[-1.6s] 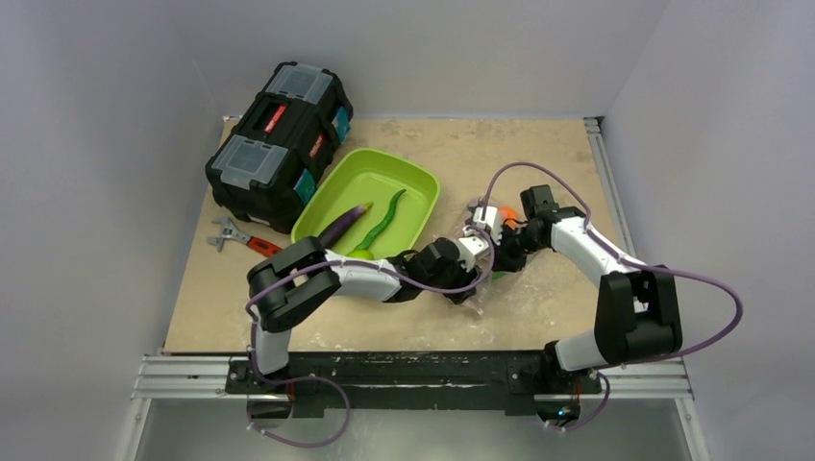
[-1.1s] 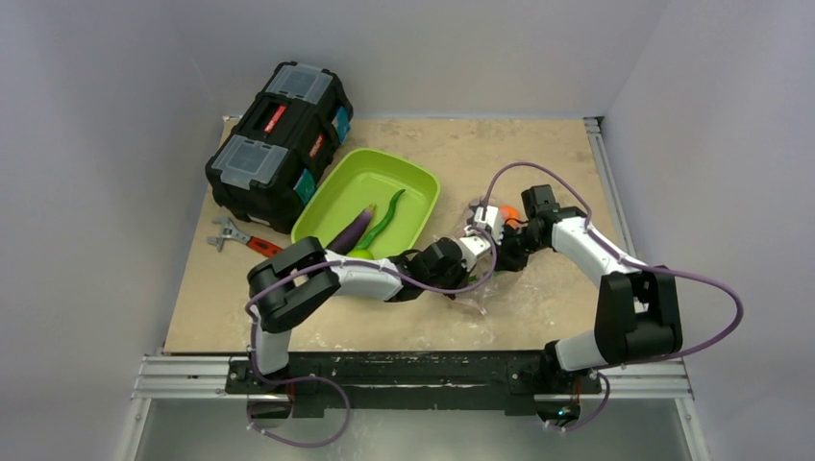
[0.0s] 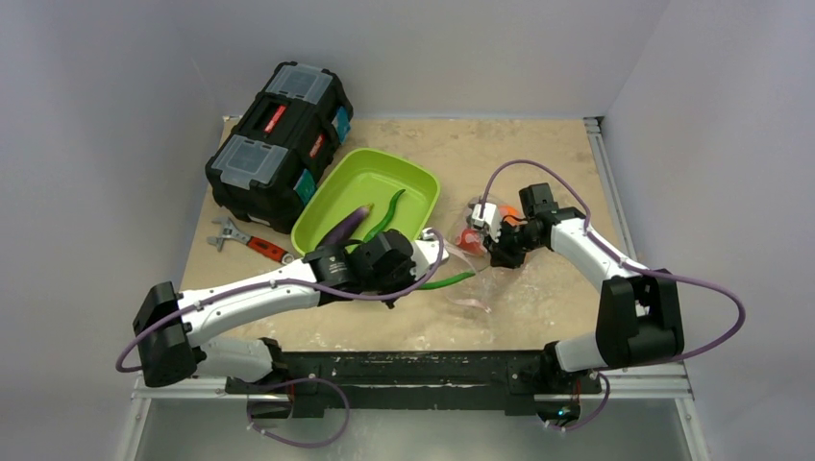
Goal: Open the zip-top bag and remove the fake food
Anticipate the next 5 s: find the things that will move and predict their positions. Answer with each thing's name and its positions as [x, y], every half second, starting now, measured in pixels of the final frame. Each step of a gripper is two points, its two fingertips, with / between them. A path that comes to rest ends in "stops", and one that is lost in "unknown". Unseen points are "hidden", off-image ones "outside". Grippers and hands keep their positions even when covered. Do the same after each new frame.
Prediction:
slim green chili pepper: [442, 283] [414, 271] [386, 258] [365, 229] [355, 214] [357, 226] stops
robot's left gripper: [408, 291]/[408, 291] [370, 286]/[370, 286] [338, 279]/[338, 279] [326, 265]/[326, 265] [321, 259]/[321, 259] [315, 247]/[344, 256] [356, 243]/[384, 256] [423, 280]/[434, 291] [434, 284]/[444, 294] [436, 272]/[450, 283] [434, 274]/[449, 290]
robot's right gripper: [491, 264]/[491, 262] [491, 264]/[491, 262] [491, 264]/[491, 262] [491, 264]/[491, 262] [491, 265]/[491, 263] [491, 265]/[491, 263] [489, 267]/[489, 265] [487, 254]/[487, 254] [481, 273]/[481, 243] [475, 265]/[475, 262] [477, 273]/[475, 246]

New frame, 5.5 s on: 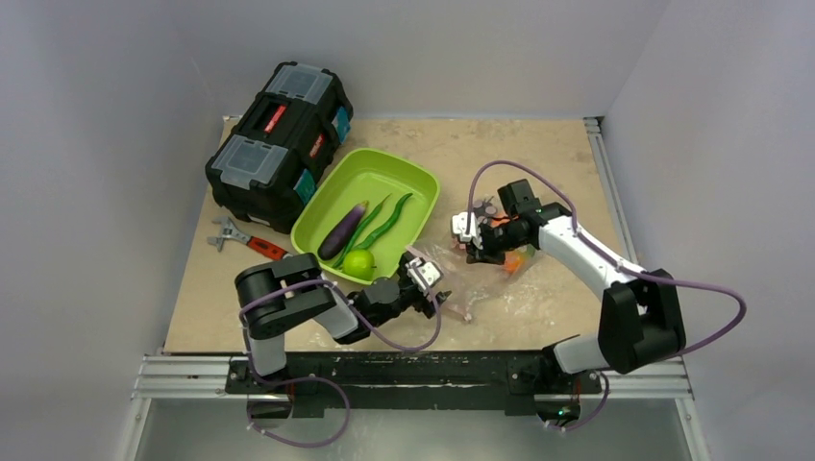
clear zip-top bag: [478, 260] [478, 267] [480, 268] [483, 271] [485, 274] [486, 275] [486, 275] [485, 275] stops
red fake pear: [467, 243] [465, 256] [466, 262] [467, 274] [468, 281] [467, 280] [466, 280] [465, 280] [463, 281] [461, 279] [455, 277]
dark fake grape bunch: [481, 214] [476, 235] [475, 239] [473, 244] [473, 247] [476, 242] stops
orange fake fruit: [503, 228] [506, 247] [502, 246] [503, 249] [503, 251] [506, 256] stops
orange-green fake mango: [516, 259] [509, 272] [510, 273] [513, 275] [514, 279] [514, 280] stops
robot's left gripper: [431, 265]/[451, 290] [436, 262]/[455, 287] [437, 263]/[456, 287] [437, 263]/[456, 286] [443, 274]/[458, 297] [447, 285]/[455, 305] [453, 275]/[464, 299] [455, 269]/[465, 296] [458, 270]/[469, 299] [457, 272]/[463, 282] [450, 270]/[454, 277]
robot's right gripper: [466, 262]/[466, 262] [465, 263]/[464, 247] [470, 241]/[470, 237] [459, 267]/[458, 266] [463, 257]/[463, 251] [480, 292]/[473, 266] [472, 284]/[470, 275] [470, 287]/[469, 282] [469, 288]/[468, 283] [468, 283]/[467, 278] [465, 282]/[463, 268]

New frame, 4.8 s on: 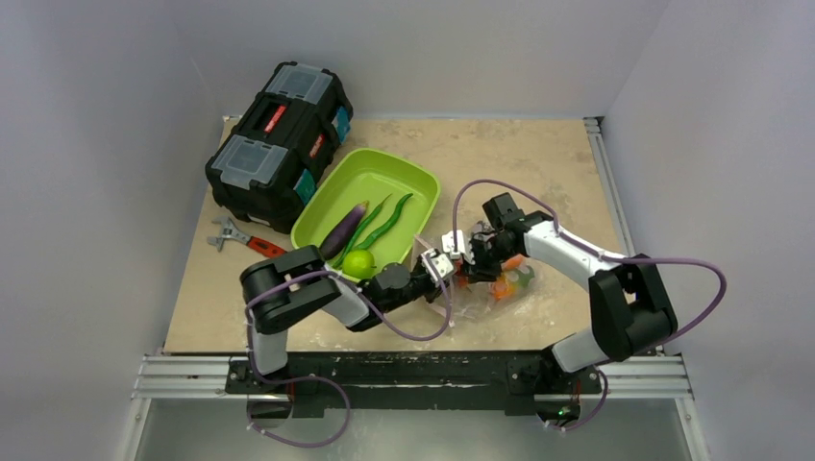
red fake pear: [460, 276] [444, 281] [429, 286] [414, 274] [384, 256] [368, 242] [371, 228] [387, 208] [396, 205] stops
robot's left gripper: [455, 270]/[458, 276] [440, 278]/[445, 286] [428, 281]/[433, 289] [409, 270]/[415, 276] [373, 252]/[381, 256] [355, 235]/[364, 237] [340, 225]/[371, 230] [360, 233]/[388, 246] [394, 271]/[413, 292] [411, 282]/[426, 304] [422, 292]/[434, 308]
robot's right gripper: [467, 282]/[465, 274] [464, 273]/[464, 271] [469, 263]/[469, 263] [469, 263]/[469, 263] [469, 263]/[469, 263] [469, 263]/[469, 263] [469, 263]/[469, 263] [469, 270]/[469, 267] [482, 264]/[483, 249] [507, 266]/[509, 249] [494, 262]/[498, 237]

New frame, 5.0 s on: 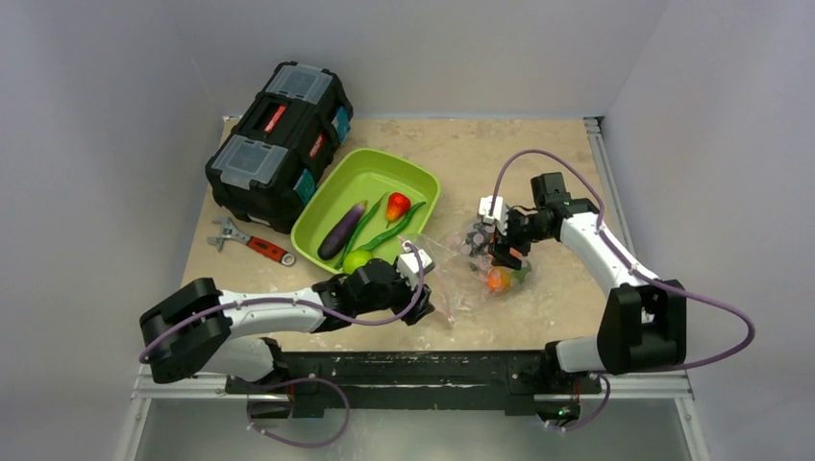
clear zip-top bag: [471, 270] [472, 270] [470, 273] [470, 281] [477, 278] [482, 278] stops
dark fake grape bunch: [478, 238] [476, 241] [475, 245] [469, 256] [472, 257] [475, 260] [475, 259] [475, 259] [475, 260] [473, 263] [470, 272]
orange fake fruit: [508, 253] [508, 251] [507, 254] [502, 266] [502, 260] [504, 259] [504, 259] [503, 260] [503, 262] [503, 266] [502, 269]
orange-green fake mango: [507, 278] [507, 278] [507, 278] [503, 291] [504, 290] [509, 289] [510, 290] [510, 292] [510, 294] [508, 295] [501, 296]
robot's left gripper: [422, 291]/[434, 307] [425, 283]/[439, 299] [423, 281]/[439, 304] [431, 276]/[445, 297] [439, 274]/[453, 296] [443, 273]/[457, 295] [449, 272]/[466, 291] [446, 272]/[462, 282] stops
robot's right gripper: [492, 262]/[495, 237] [470, 263]/[472, 236] [467, 262]/[467, 262] [470, 280]/[469, 275] [474, 236]/[486, 214] [474, 242]/[483, 233] [467, 250]/[469, 248] [477, 234]/[485, 221] [491, 255]/[496, 228] [487, 283]/[486, 264] [479, 275]/[479, 275]

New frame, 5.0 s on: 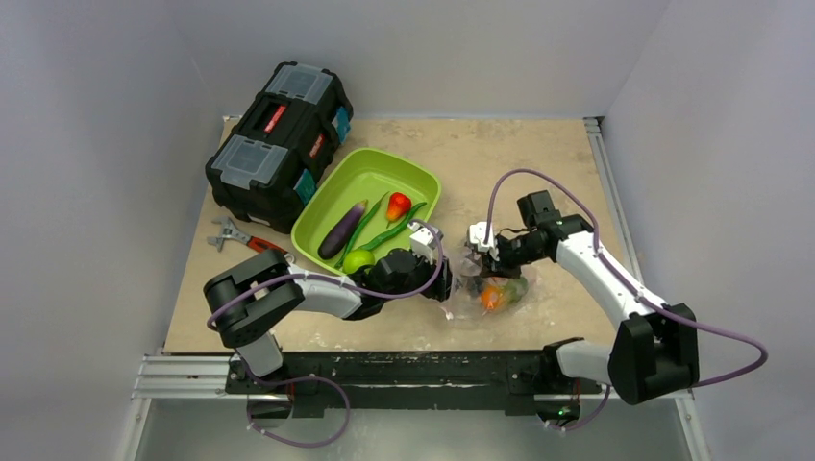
robot's left gripper: [448, 274]/[462, 283] [449, 271]/[463, 279] [449, 269]/[463, 277] [449, 269]/[463, 277] [450, 271]/[463, 278] [463, 277]/[472, 283] [463, 277]/[473, 281] [466, 272]/[476, 276] [474, 273]/[484, 276] [474, 276]/[474, 276] [460, 277]/[460, 277]
robot's right gripper: [479, 275]/[479, 275] [474, 275]/[474, 275] [474, 275]/[474, 275] [477, 273]/[476, 264] [476, 279]/[476, 258] [480, 277]/[483, 259] [481, 275]/[481, 275] [472, 269]/[472, 269] [474, 267]/[474, 267] [474, 269]/[474, 269] [479, 272]/[479, 272]

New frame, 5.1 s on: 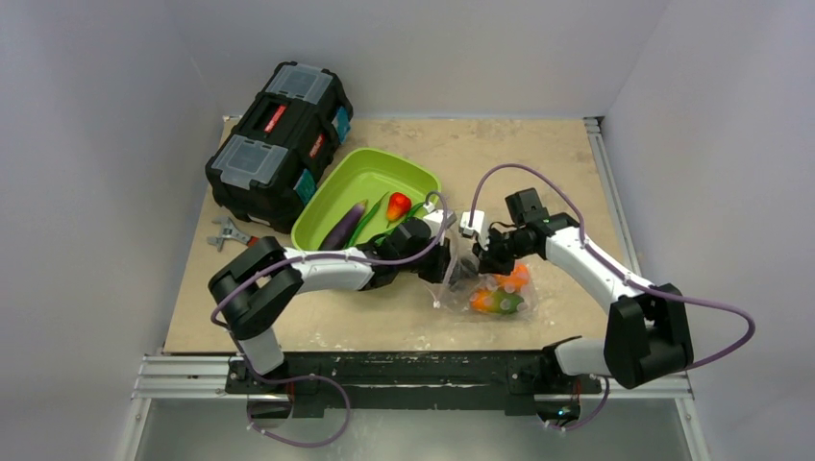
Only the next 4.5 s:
dark fake grape bunch: [463, 273] [459, 275] [452, 276] [427, 274] [401, 267] [376, 243] [365, 223] [360, 215] [358, 224] [349, 242]
robot's left gripper: [458, 275]/[458, 275] [448, 277]/[448, 277] [443, 277]/[443, 277] [425, 277]/[425, 277] [391, 269]/[391, 269] [366, 241]/[366, 241] [363, 220]/[363, 220] [357, 209]/[358, 209] [349, 211]/[363, 212] [331, 216]/[364, 218]

